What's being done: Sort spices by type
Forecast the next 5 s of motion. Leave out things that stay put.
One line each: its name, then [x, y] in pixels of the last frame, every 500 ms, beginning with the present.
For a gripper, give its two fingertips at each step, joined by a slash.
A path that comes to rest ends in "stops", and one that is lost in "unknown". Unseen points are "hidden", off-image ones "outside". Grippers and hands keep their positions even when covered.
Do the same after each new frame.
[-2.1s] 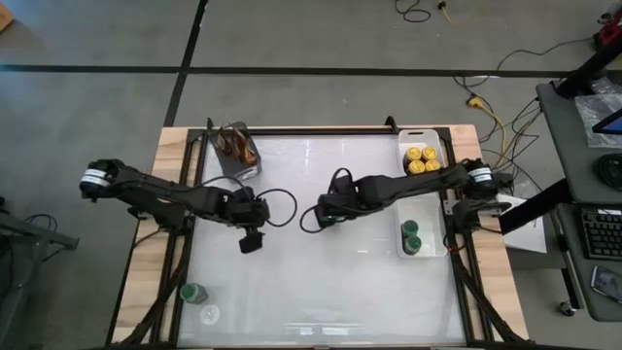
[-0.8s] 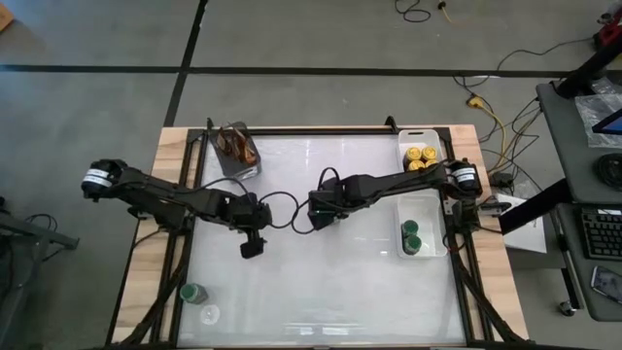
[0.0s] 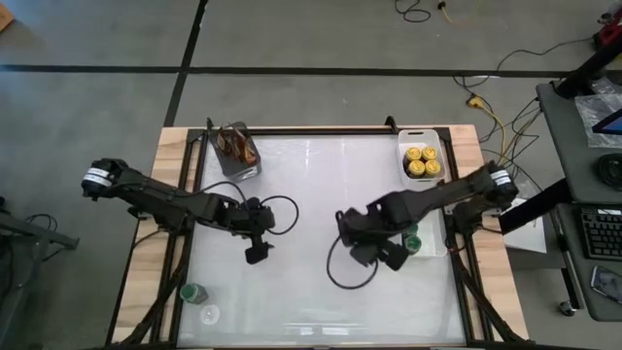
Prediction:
green-lidded spice jar: hidden hidden hidden hidden hidden hidden [366, 274] [366, 274] [366, 274] [366, 274] [381, 250]
robot's left gripper: [270, 226]/[273, 247] [275, 226]/[278, 247] [271, 222]/[275, 243] [276, 208]/[283, 230] [272, 210]/[279, 232] [270, 213]/[274, 236] [267, 213]/[270, 237] [275, 215]/[278, 239] stops
robot's right gripper: [369, 252]/[358, 243] [366, 274]/[353, 269] [371, 276]/[358, 272] [374, 278]/[359, 273] [370, 287]/[349, 275] [350, 280]/[350, 255] [359, 285]/[363, 261] [363, 281]/[372, 258] [365, 284]/[374, 262] [364, 278]/[370, 262] [371, 260]/[375, 247]

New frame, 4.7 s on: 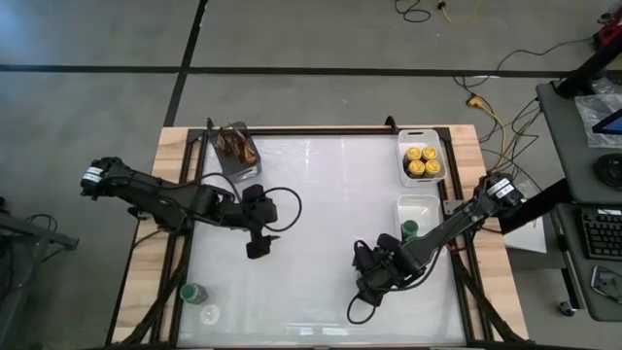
green-lidded spice jar: [366, 274] [391, 234] [413, 201] [421, 199] [427, 193] [435, 205] [432, 220] [429, 235] [427, 242] stops
robot's left gripper: [276, 212]/[279, 237] [277, 210]/[281, 235] [278, 210]/[281, 235] [278, 208]/[281, 233] [286, 209]/[292, 232] [297, 197]/[306, 219] [287, 169]/[300, 189] stops
robot's right gripper: [365, 277]/[370, 265] [388, 233]/[394, 221] [414, 205]/[421, 194] [424, 205]/[428, 192] [428, 198]/[432, 186] [435, 211]/[436, 198] [432, 226]/[432, 214] [432, 240]/[431, 228] [428, 246]/[427, 234] [426, 252]/[424, 240] [425, 253]/[424, 239]

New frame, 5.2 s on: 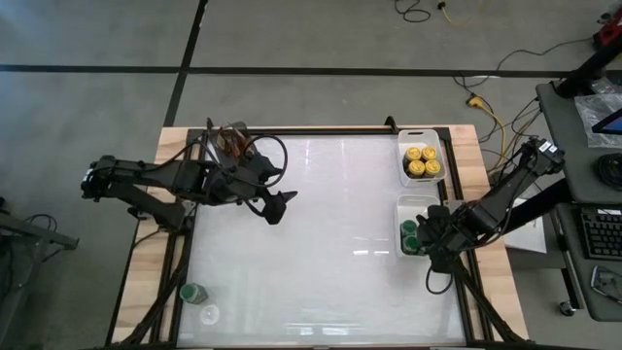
robot's left gripper: [283, 171]/[297, 192] [285, 170]/[298, 192] [282, 184]/[291, 206] [234, 242]/[248, 261] [195, 271]/[208, 292] [186, 276]/[199, 299] [182, 281]/[194, 303] [182, 284]/[191, 301] [199, 282]/[206, 294] [261, 232]/[264, 244] [292, 218]/[293, 230]
robot's right gripper: [426, 254]/[424, 238] [423, 257]/[421, 237] [410, 238]/[411, 217] [400, 221]/[406, 199] [381, 237]/[384, 212] [376, 246]/[378, 220] [376, 245]/[378, 220] [375, 245]/[378, 220] [374, 244]/[377, 218] [378, 226]/[384, 199] [385, 223]/[394, 200]

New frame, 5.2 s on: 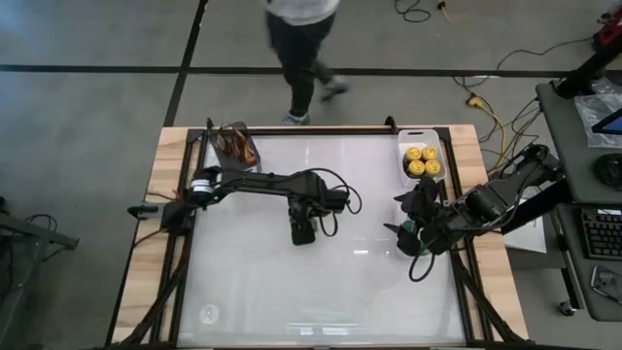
robot's left gripper: [296, 216]/[297, 227] [292, 212]/[294, 224] [282, 216]/[285, 227] [273, 216]/[276, 227] [272, 215]/[275, 227] [273, 213]/[277, 226] [281, 211]/[286, 227] [252, 194]/[258, 211] [241, 194]/[247, 209] stops
robot's right gripper: [385, 224]/[394, 200] [385, 224]/[394, 200] [385, 224]/[394, 200] [385, 224]/[394, 201] [384, 225]/[393, 202] [384, 225]/[393, 202] [383, 238]/[387, 213] [331, 235]/[333, 210] [293, 227]/[296, 204] [282, 226]/[284, 204] [283, 227]/[286, 206]

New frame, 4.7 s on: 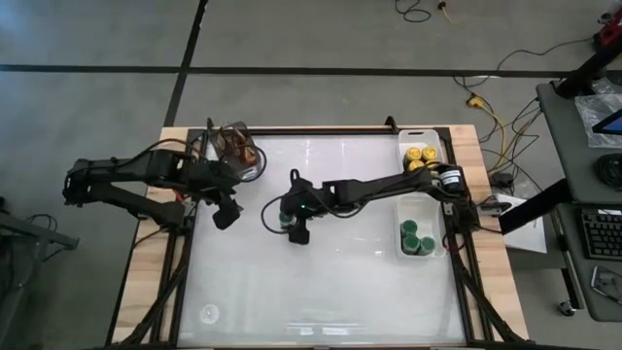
green-lidded spice jar: [287, 221] [290, 218] [293, 215] [333, 214] [386, 193] [427, 196] [426, 204] [426, 213] [426, 221] [424, 225] [422, 228]
robot's left gripper: [235, 194]/[242, 209] [237, 193]/[243, 208] [238, 190]/[243, 206] [242, 156]/[249, 174] [259, 142]/[266, 159] [261, 144]/[268, 160] [263, 146]/[271, 163] [257, 146]/[264, 163] [253, 147]/[260, 163] stops
robot's right gripper: [282, 226]/[285, 204] [283, 226]/[286, 207] [284, 220]/[286, 208] [327, 215]/[329, 202] [380, 197]/[382, 184] [424, 198]/[424, 185] [432, 208]/[432, 197] [426, 214]/[426, 202] [423, 224]/[423, 212] [423, 228]/[423, 216] [419, 233]/[419, 220]

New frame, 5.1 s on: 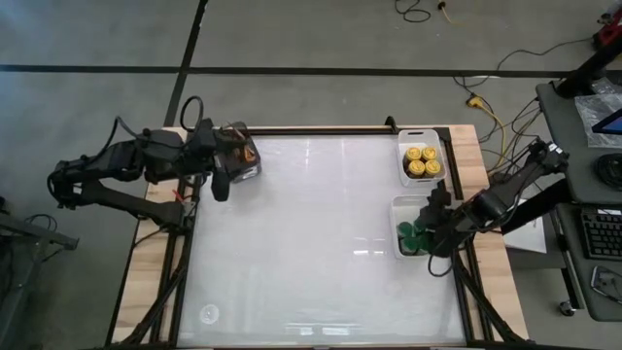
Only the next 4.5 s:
robot's left gripper: [248, 144]/[255, 162] [242, 142]/[249, 161] [242, 143]/[248, 162] [242, 143]/[248, 161] [245, 144]/[251, 163] [247, 146]/[253, 164] [254, 156]/[257, 176] [256, 159]/[260, 178] [268, 167]/[269, 187] [299, 167]/[300, 187]
robot's right gripper: [418, 233]/[419, 221] [416, 235]/[417, 222] [417, 239]/[417, 222] [437, 233]/[438, 218] [441, 231]/[441, 225] [436, 231]/[436, 230] [431, 235]/[431, 235] [431, 238]/[431, 238] [440, 238]/[440, 238] [393, 219]/[393, 219]

